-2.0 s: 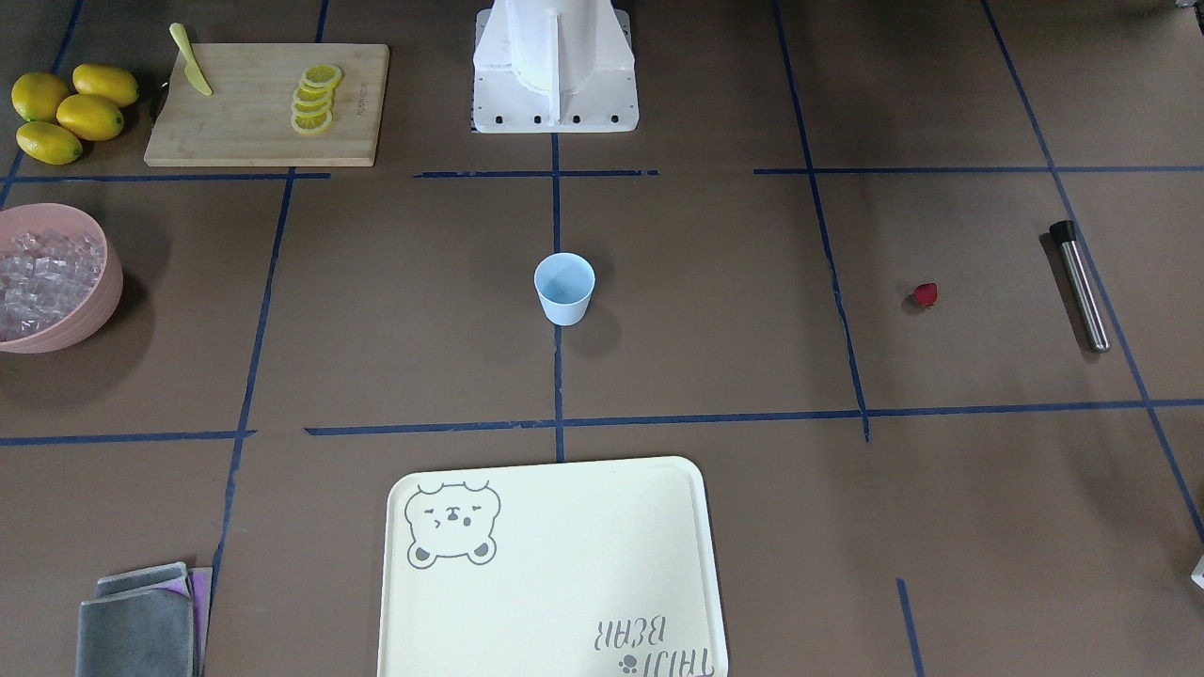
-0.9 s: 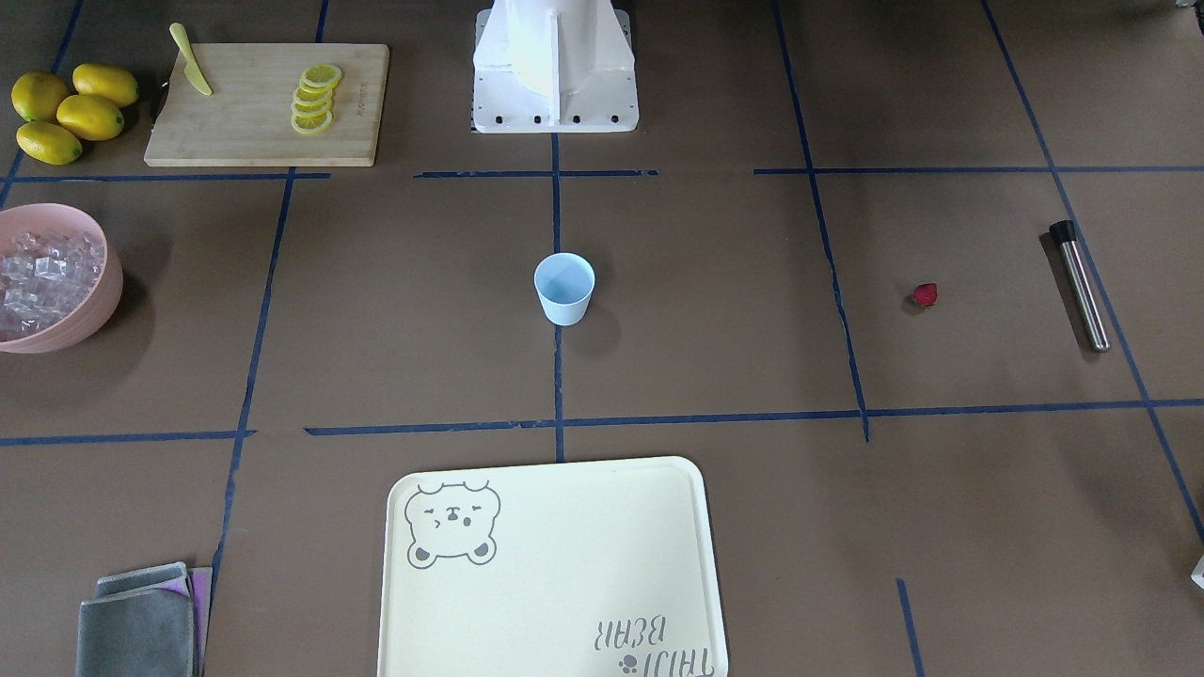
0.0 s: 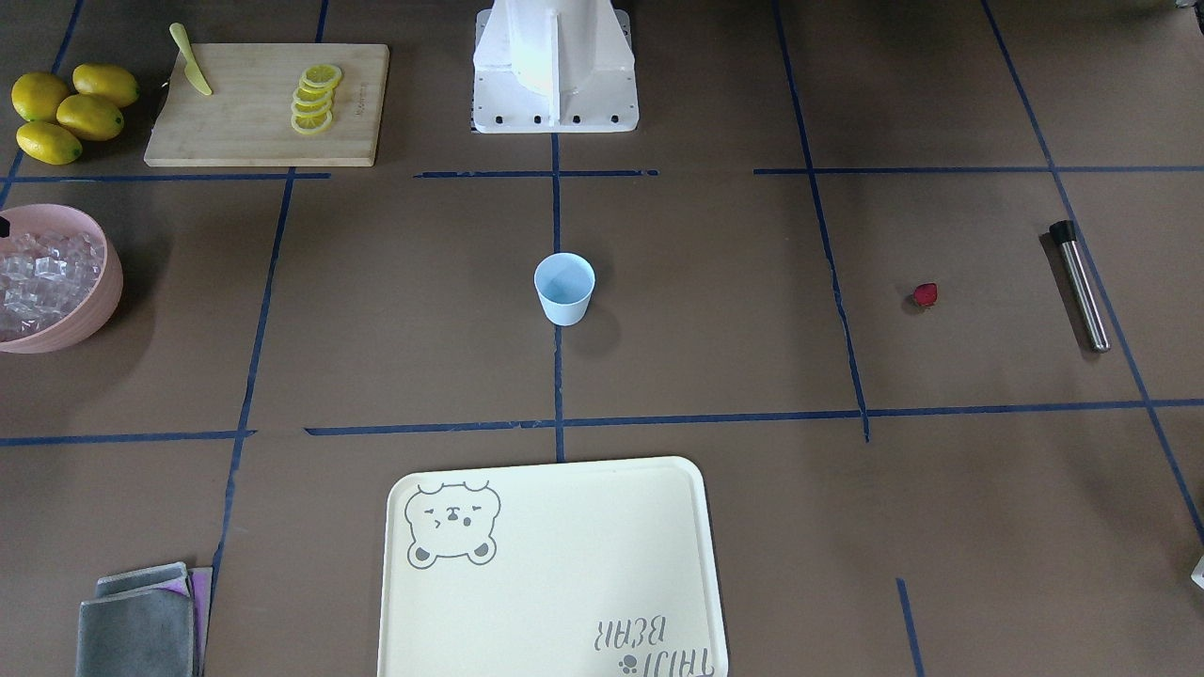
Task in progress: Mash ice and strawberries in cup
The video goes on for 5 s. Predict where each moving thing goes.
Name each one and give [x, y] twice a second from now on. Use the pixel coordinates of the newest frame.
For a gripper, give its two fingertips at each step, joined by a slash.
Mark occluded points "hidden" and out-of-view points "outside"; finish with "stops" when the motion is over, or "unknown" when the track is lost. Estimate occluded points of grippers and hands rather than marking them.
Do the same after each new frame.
clear ice cube: [24, 299] [24, 299] [24, 299] [24, 299] [24, 299] [24, 299] [26, 298] [137, 280] [307, 252] [477, 249] [549, 256]
robot's right gripper: [1, 232]/outside [32, 267]/outside [49, 283]/outside [54, 290]/outside [50, 295]/outside [46, 296]/[1, 299] [36, 298]/[18, 299] [70, 280]/[52, 283] [303, 247]/[287, 249] [509, 245]/[493, 244] [560, 251]/[545, 251]

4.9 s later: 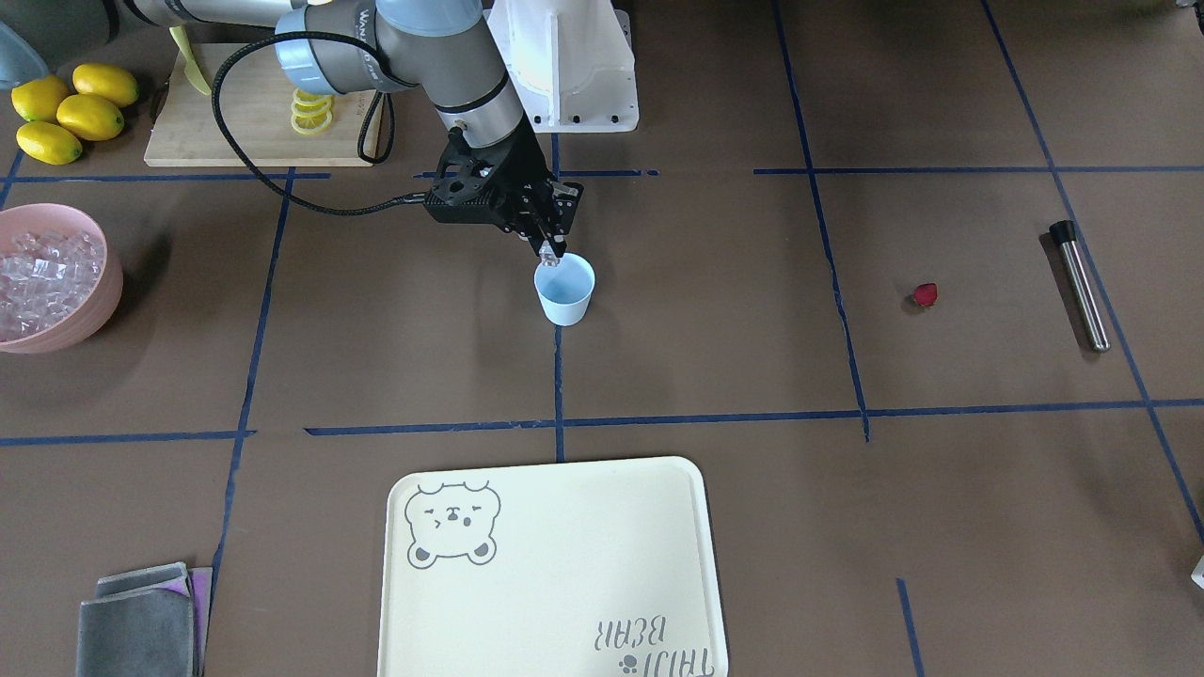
robot's right gripper: [558, 250]/[542, 250] [565, 256]/[546, 255] [576, 252]/[521, 250] [400, 258]/[350, 252] [179, 260]/[128, 251] [85, 252]/[37, 233] [43, 257]/outside [45, 276]/[0, 244] [50, 290]/[1, 254] [53, 291]/[7, 253] [63, 288]/[19, 249]

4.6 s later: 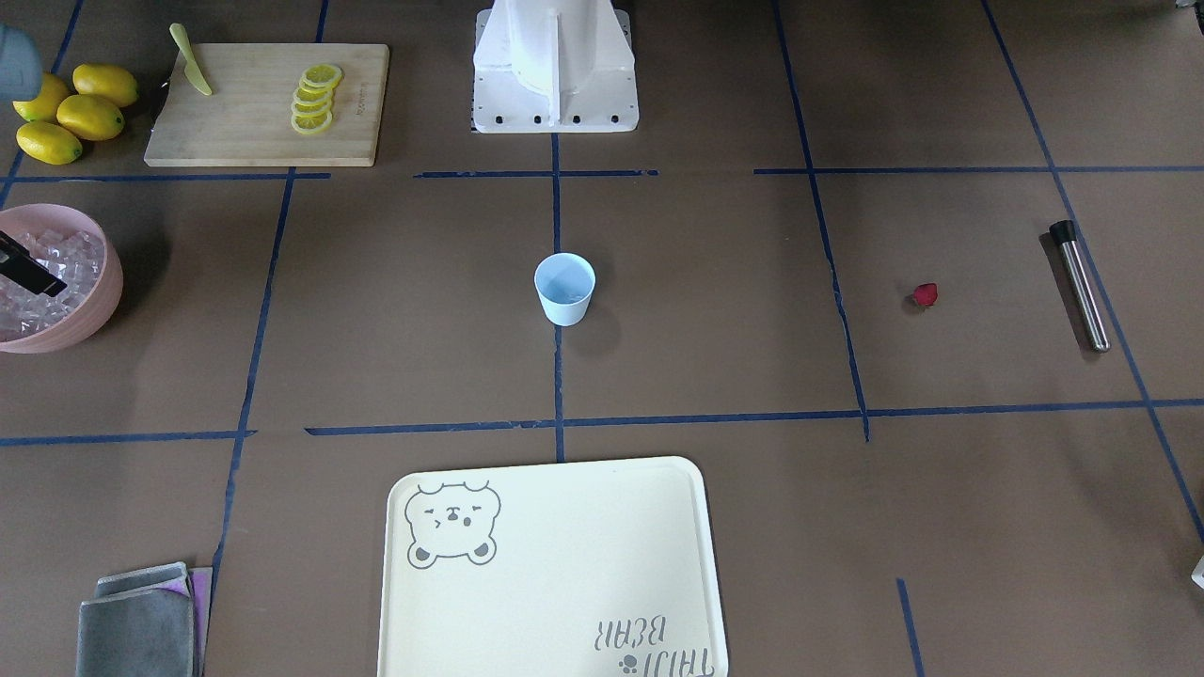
clear ice cube: [56, 292] [56, 292] [56, 292] [56, 292] [56, 292] [56, 292] [57, 282] [70, 269] [236, 250] [403, 236] [542, 236]
robot's right gripper: [57, 290]/[10, 252] [64, 287]/[21, 248] [65, 287]/[24, 246] [63, 289]/[26, 246] [70, 291]/[33, 248] [66, 292]/[33, 253] [61, 282]/[50, 268] [69, 276]/[60, 265] [172, 267]/[162, 258] [438, 232]/[426, 226] [558, 243]/[546, 238]

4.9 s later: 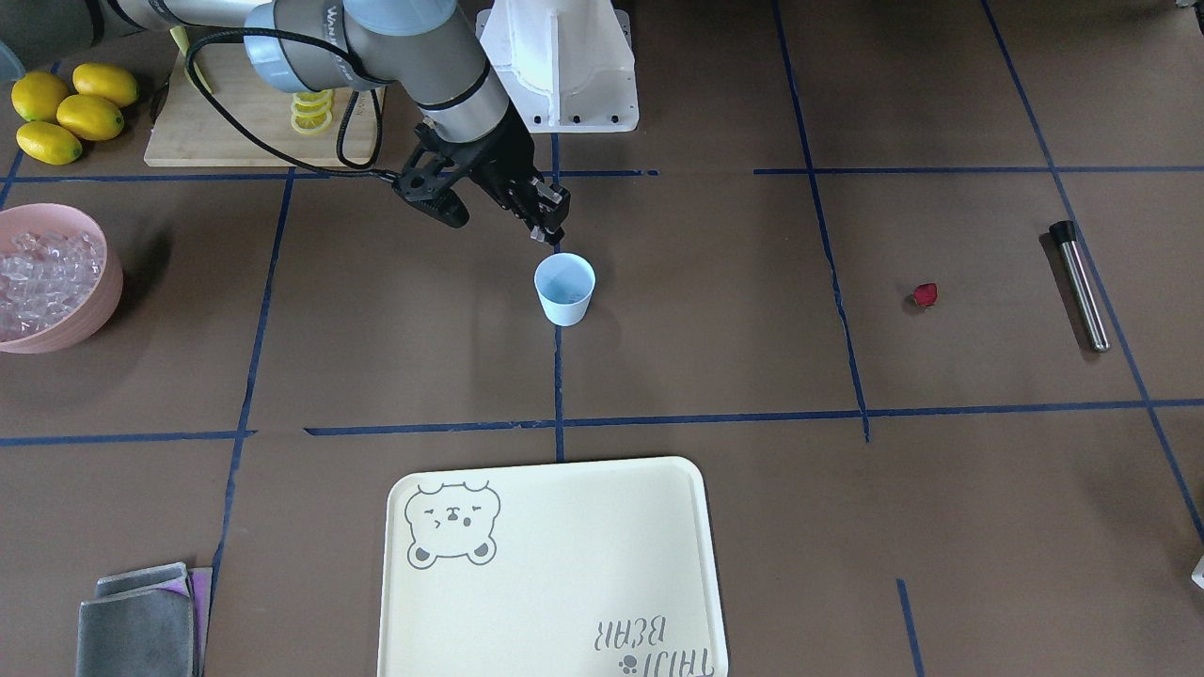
clear ice cube: [542, 233] [545, 248] [548, 262] [552, 276] [556, 285] [560, 295] stops
robot's right gripper: [554, 237]/[541, 231] [565, 260]/[553, 254] [575, 268]/[550, 256] [532, 262]/[480, 237] [296, 240]/[237, 227] [117, 233]/[40, 236] [51, 246]/outside [45, 260]/outside [43, 263]/outside [45, 264]/outside [30, 268]/outside

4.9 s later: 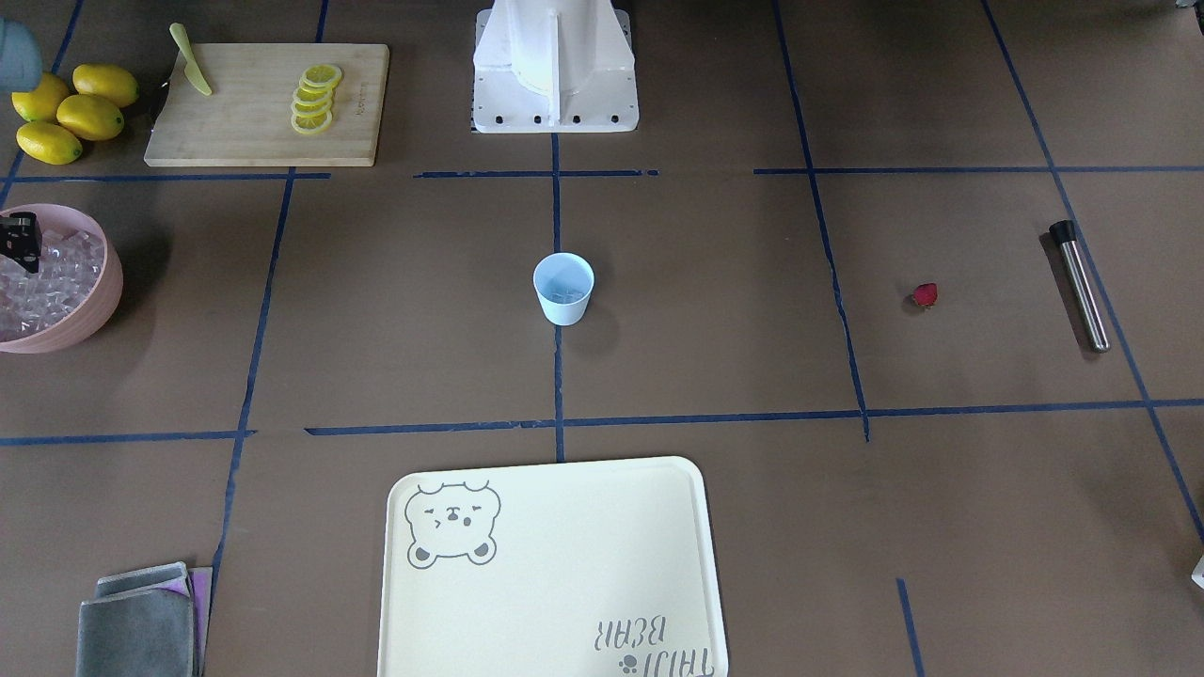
clear ice cube: [23, 269] [114, 264] [205, 258] [296, 254] [388, 256] [480, 258] [554, 265] [566, 288] stops
robot's left gripper: outside outside outside outside outside outside outside outside outside/[1200, 165] [1173, 212]/[1105, 196] [1080, 259]/[1018, 245]
robot's right gripper: [36, 267]/outside [32, 272]/[13, 274] [98, 269]/[79, 271] [328, 246]/[312, 246] [521, 240]/[506, 239] [555, 250]/[540, 249] [561, 262]/[547, 261] [578, 257]/[531, 253] [548, 244]/[486, 239] [340, 237]/[280, 228] [157, 225]/[95, 222]

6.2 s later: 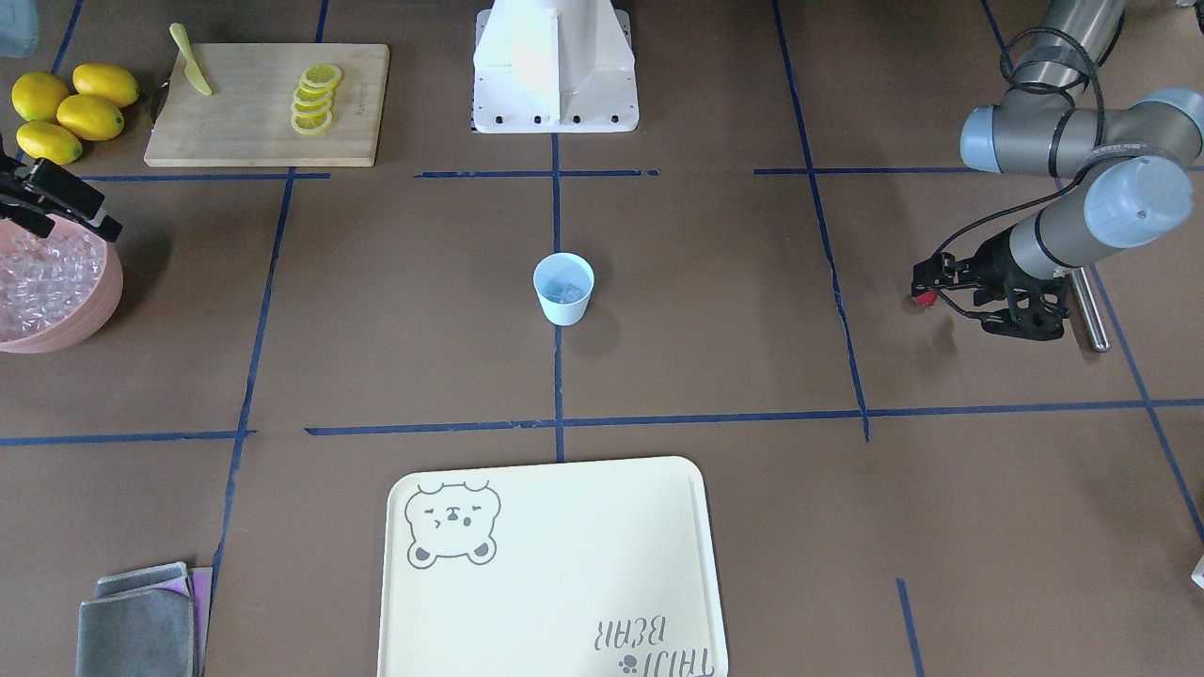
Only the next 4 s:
red strawberry: [924, 295] [904, 294] [885, 293] [854, 290] [739, 277] [624, 264] [566, 264] [563, 277] [560, 290]
robot's left gripper: [971, 299]/[914, 289] [955, 304]/[903, 295] [934, 303]/[910, 298] [856, 295]/[838, 293] [698, 271]/[678, 270] [587, 261]/[566, 260] [572, 261]/[551, 260] [580, 269]/[550, 268] [629, 276]/[589, 274]

